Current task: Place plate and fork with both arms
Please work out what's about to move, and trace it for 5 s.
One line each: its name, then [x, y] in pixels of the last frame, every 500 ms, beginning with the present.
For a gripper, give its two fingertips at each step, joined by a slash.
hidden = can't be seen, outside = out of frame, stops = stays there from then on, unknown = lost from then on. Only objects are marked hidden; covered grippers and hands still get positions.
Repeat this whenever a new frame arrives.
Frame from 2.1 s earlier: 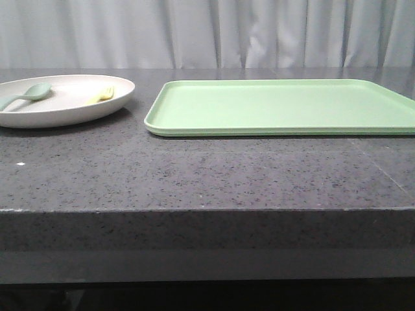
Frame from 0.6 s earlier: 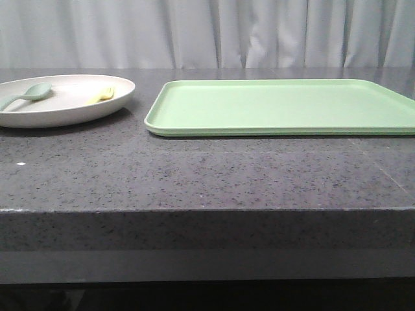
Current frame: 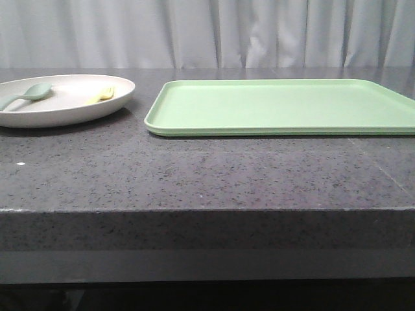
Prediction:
pale pink plate: [58, 100] [58, 100] [58, 100] [58, 100] [58, 100] [58, 100] [59, 100] [60, 100] [62, 99] [67, 97] [125, 85]
yellow fork: [97, 98] [97, 98] [97, 98] [97, 98] [97, 98] [97, 98] [98, 98] [100, 97] [102, 97] [107, 97] [162, 85]
pale green spoon: [23, 97] [23, 97] [23, 97] [23, 97] [23, 97] [23, 97] [24, 96] [25, 95] [28, 94] [32, 91] [87, 80]
robot's left gripper: outside outside outside outside outside outside outside outside outside [1, 92]/[3, 91] [23, 83]/[25, 82]

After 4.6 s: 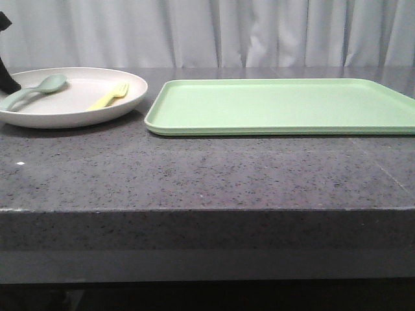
pale pink plate: [68, 97] [139, 82] [209, 66] [258, 62] [273, 78] [289, 94] [292, 97] stops
yellow fork: [108, 97] [176, 82] [243, 67] [290, 64] [304, 79] [318, 94] [321, 97] stops
pale green spoon: [33, 91] [100, 78] [168, 64] [214, 62] [229, 76] [243, 90] [246, 93] stops
robot's left gripper: [4, 90]/[6, 90] [32, 82]/[33, 81] [119, 60]/[121, 59] [201, 78]/[203, 77] [215, 96]/[217, 94] [204, 98]/[221, 89] [176, 20]/[197, 14] [33, 15]/[55, 13] outside stops
robot's right gripper: outside outside outside outside outside outside outside outside outside outside [343, 26]/[377, 31]

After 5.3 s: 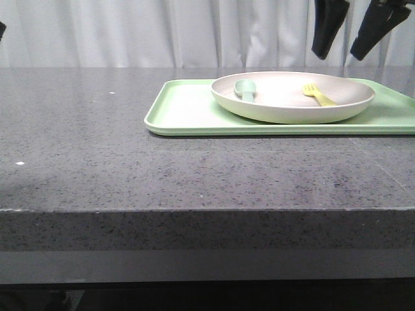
yellow fork: [321, 97] [321, 97] [321, 97] [321, 97] [323, 95] [348, 27] [400, 54] [402, 94] [397, 109] stops
robot's right gripper: [327, 46]/[359, 50] [309, 71]/[338, 74] [306, 87]/[335, 90] [310, 92]/[331, 93] [316, 91]/[325, 92] [335, 19]/[345, 20] [407, 40]/outside [396, 89]/[406, 90] [387, 101]/[406, 102] [401, 46]/outside outside

